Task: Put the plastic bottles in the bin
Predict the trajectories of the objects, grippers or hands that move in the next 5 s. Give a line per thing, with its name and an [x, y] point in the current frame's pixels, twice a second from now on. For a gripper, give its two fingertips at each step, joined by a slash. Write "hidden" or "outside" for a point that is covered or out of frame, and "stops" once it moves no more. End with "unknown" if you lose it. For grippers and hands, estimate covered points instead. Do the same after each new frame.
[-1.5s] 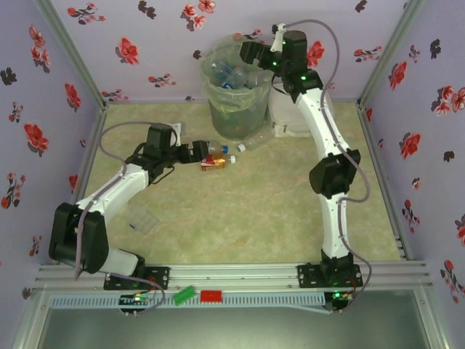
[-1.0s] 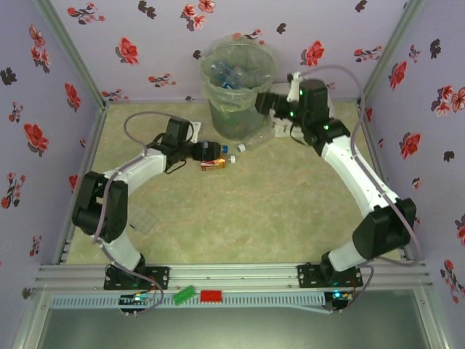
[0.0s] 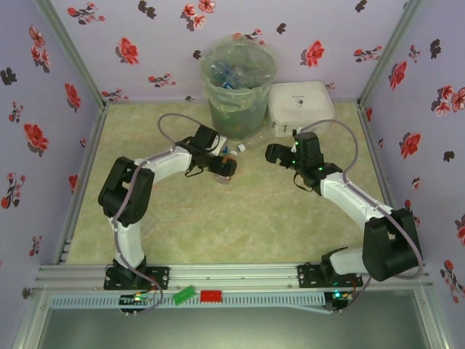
orange drink bottle with red label: [227, 168] [224, 167] [221, 165] [212, 115] [214, 67] [225, 62] [229, 78] stops
clear bottle with white cap: [256, 140] [256, 140] [256, 140] [256, 140] [256, 140] [256, 140] [256, 140] [256, 140] [256, 141] [263, 147] [279, 158]
robot's left gripper: [211, 162]/[232, 169] [218, 168]/[234, 175] [213, 171]/[225, 174] [203, 131]/[215, 132] [209, 76]/[222, 78] [217, 61]/[230, 62] [214, 66]/[238, 68] [200, 97]/[224, 102] [183, 159]/[206, 157] [184, 153]/[206, 150] [184, 154]/[207, 150]
robot's right gripper: [272, 150]/[295, 155] [275, 150]/[297, 157] [272, 150]/[293, 159] [271, 145]/[290, 155] [268, 150]/[287, 160] [271, 151]/[289, 161] [271, 153]/[289, 164] [262, 136]/[278, 150] [255, 130]/[268, 144] [258, 137]/[269, 148] [271, 158]/[284, 168]

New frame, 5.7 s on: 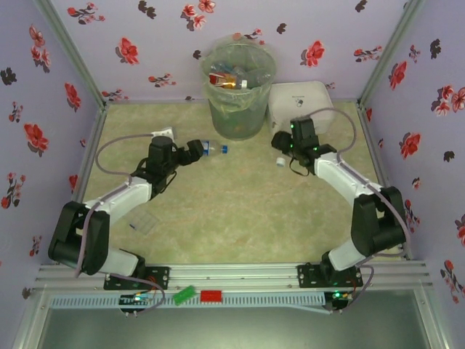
clear bottle with white cap: [284, 144] [271, 118] [257, 91] [248, 74] [244, 71] stops
water bottle with blue label and cap: [207, 148] [207, 148] [207, 148] [207, 148] [207, 148] [207, 148] [211, 149] [212, 150] [207, 151] [192, 141] [199, 104]
robot's left gripper: [176, 150]/[198, 143] [168, 159]/[188, 149] [166, 160]/[186, 150] [166, 163]/[185, 151] [180, 164]/[194, 146] [189, 154]/[196, 130] [195, 160]/[198, 137] [195, 162]/[197, 143] [194, 160]/[196, 146] [165, 139]/[172, 125] [169, 92]/[182, 83]
robot's right gripper: [278, 140]/[290, 146] [268, 60]/[282, 64] [247, 54]/[260, 57] [244, 48]/[267, 53] [265, 100]/[290, 101] [277, 142]/[302, 144] [281, 147]/[306, 150] [283, 147]/[309, 150] [284, 147]/[310, 150] [282, 147]/[307, 151] [273, 152]/[295, 158]

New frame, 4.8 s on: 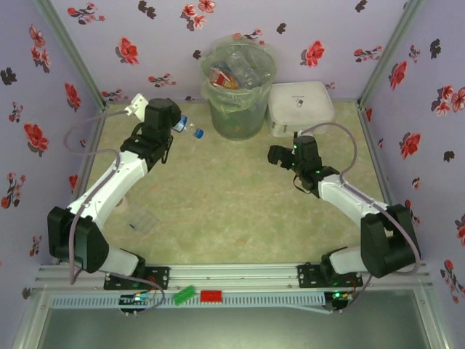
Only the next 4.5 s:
water bottle with blue label and cap: [183, 125] [224, 71] [245, 71] [244, 77] [244, 81] [248, 81] stops
robot's left gripper: [157, 117]/[168, 105] [198, 49]/[213, 43] [228, 48]/[244, 47] [225, 56]/[247, 54] [211, 45]/[237, 39] [231, 70]/[252, 62] [231, 67]/[252, 59] [158, 78]/[184, 70] [117, 156]/[143, 149] [120, 170]/[145, 165]
robot's right gripper: [275, 150]/[298, 156] [274, 150]/[297, 157] [281, 150]/[305, 157] [282, 151]/[306, 158] [283, 153]/[307, 159] [283, 155]/[307, 161] [291, 154]/[316, 160] [313, 157]/[339, 163] [318, 158]/[343, 165] [318, 160]/[343, 167]

